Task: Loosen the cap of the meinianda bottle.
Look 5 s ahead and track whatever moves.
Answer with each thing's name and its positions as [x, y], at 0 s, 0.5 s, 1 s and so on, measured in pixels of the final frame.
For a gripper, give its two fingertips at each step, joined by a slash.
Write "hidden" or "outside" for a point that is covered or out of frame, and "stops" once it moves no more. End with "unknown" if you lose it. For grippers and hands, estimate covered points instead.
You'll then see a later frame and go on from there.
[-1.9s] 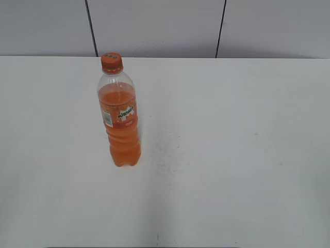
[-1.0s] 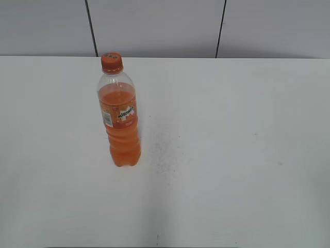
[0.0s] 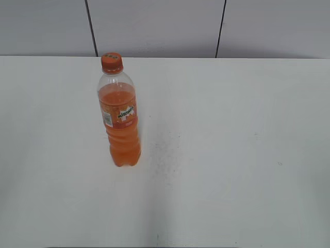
orange Mirinda soda bottle: [120, 114] [120, 114] [120, 114] [120, 114] [120, 114] [128, 109] [145, 100] [163, 90] [181, 97] [186, 107] [186, 109]
robot's left gripper: outside outside [37, 84]/[58, 98] [65, 121]/[82, 145] [100, 120]/[102, 143] [132, 127]/[132, 149] [135, 129]/[136, 144] [156, 116]/[158, 131] [196, 115]/[199, 130] [196, 125]/[199, 141] [196, 125]/[199, 141]

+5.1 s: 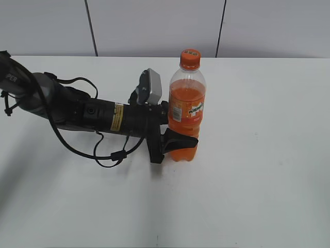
robot's right gripper: outside outside outside outside outside [326, 49]/outside [308, 24]/outside [220, 27]/[252, 34] [183, 34]/[218, 41] [176, 50]/[211, 56] [175, 60]/[210, 66]

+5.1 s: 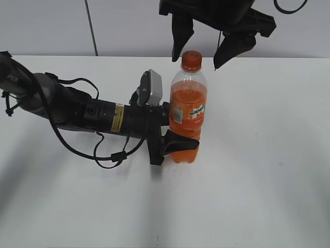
robot's right gripper: [175, 60]/[210, 66] [178, 61]/[208, 66] [177, 60]/[206, 64] [175, 66]/[203, 70] [180, 68]/[199, 70] [180, 69]/[198, 70] [183, 72]/[196, 66] [185, 75]/[192, 65] [184, 76]/[186, 64] [187, 79]/[182, 66] [190, 80]/[182, 66]

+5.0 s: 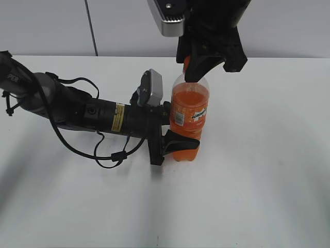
robot's right gripper: [190, 80]/[182, 66] [190, 80]/[183, 65] [186, 80]/[180, 60] [169, 54]/[185, 43] [175, 22]/[202, 27] [177, 29]/[205, 34] [177, 53]/[204, 57] [177, 56]/[204, 59] [173, 62]/[200, 66] [179, 64]/[196, 65] [180, 68]/[191, 60]

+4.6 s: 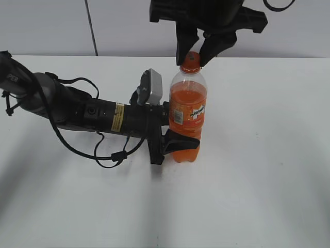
robot's right gripper: [179, 64]/[196, 65] [180, 68]/[191, 60] [185, 71]/[185, 57] [188, 71]/[182, 57] [185, 72]/[178, 58] [183, 73]/[177, 59] [183, 73]/[177, 59] [183, 75]/[175, 57] [176, 70]/[176, 47] [163, 56]/[185, 47] [160, 52]/[188, 54]

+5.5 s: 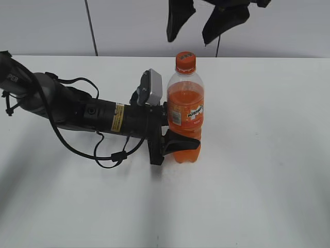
robot's right gripper: [170, 40]/[200, 42] [169, 54]/[199, 56] [170, 56]/[199, 57] [168, 64]/[195, 65] [173, 65]/[190, 64] [175, 70]/[185, 60] [180, 72]/[179, 59] [181, 74]/[173, 60] [178, 75]/[169, 62] [177, 76]/[169, 61] [176, 78]/[168, 59]

